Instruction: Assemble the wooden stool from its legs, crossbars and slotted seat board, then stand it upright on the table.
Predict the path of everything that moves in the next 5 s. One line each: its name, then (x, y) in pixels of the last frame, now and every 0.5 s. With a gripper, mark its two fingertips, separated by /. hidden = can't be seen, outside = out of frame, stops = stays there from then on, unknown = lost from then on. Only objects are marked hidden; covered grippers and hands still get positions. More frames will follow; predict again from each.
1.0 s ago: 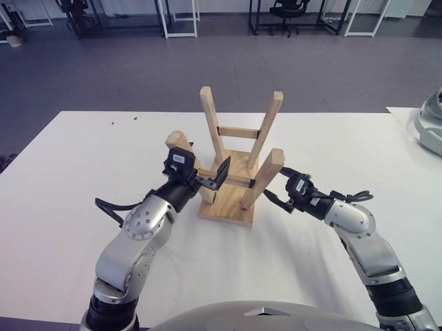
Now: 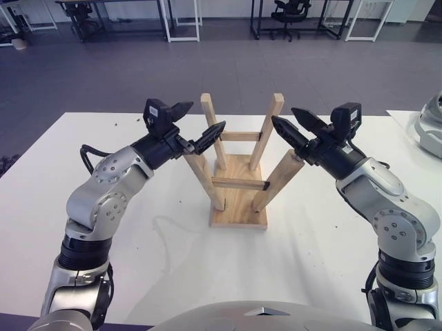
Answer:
wooden stool: (240, 170) (241, 170) (241, 170) (242, 171) (239, 181) (233, 184) (228, 186) (223, 189) (217, 193) (209, 179) (202, 197)
left gripper: (193, 103)/(225, 121) (166, 125)/(201, 128) (153, 140)/(190, 136) (161, 135)/(196, 138) (148, 131)/(185, 146) (135, 122)/(167, 136) (122, 113)/(150, 126) (121, 123)/(144, 138) (171, 205)/(189, 235) (178, 214)/(193, 244) (146, 223)/(164, 250)
right gripper: (291, 108)/(271, 117) (306, 130)/(284, 141) (313, 141)/(290, 149) (316, 135)/(292, 145) (313, 124)/(292, 135) (295, 133)/(278, 147) (277, 141)/(265, 159) (262, 150)/(254, 169) (258, 156)/(251, 172) (257, 159)/(253, 178) (222, 180)/(221, 208)

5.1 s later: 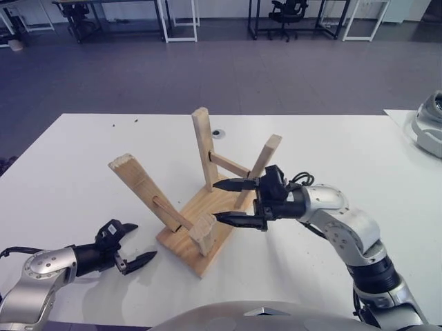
wooden stool: (200, 202) (204, 198) (227, 182) (233, 182) (240, 182) (245, 194) (245, 193) (245, 190) (245, 197) (243, 224) (238, 211)
left gripper: (138, 226)/(157, 252) (148, 216)/(167, 242) (157, 185)/(178, 206) (159, 199)/(183, 220) (156, 202)/(179, 226) (162, 207)/(176, 240) (192, 206)/(197, 239) (194, 208)/(198, 229) (185, 204)/(189, 213) (166, 207)/(171, 197) (139, 133)/(139, 122)
right gripper: (213, 185)/(213, 215) (287, 173)/(279, 190) (279, 190)/(273, 209) (290, 194)/(282, 211) (306, 201)/(299, 220) (312, 209)/(307, 233) (291, 208)/(286, 233) (291, 208)/(285, 226) (299, 204)/(294, 213) (314, 209)/(310, 201) (326, 164)/(326, 156)

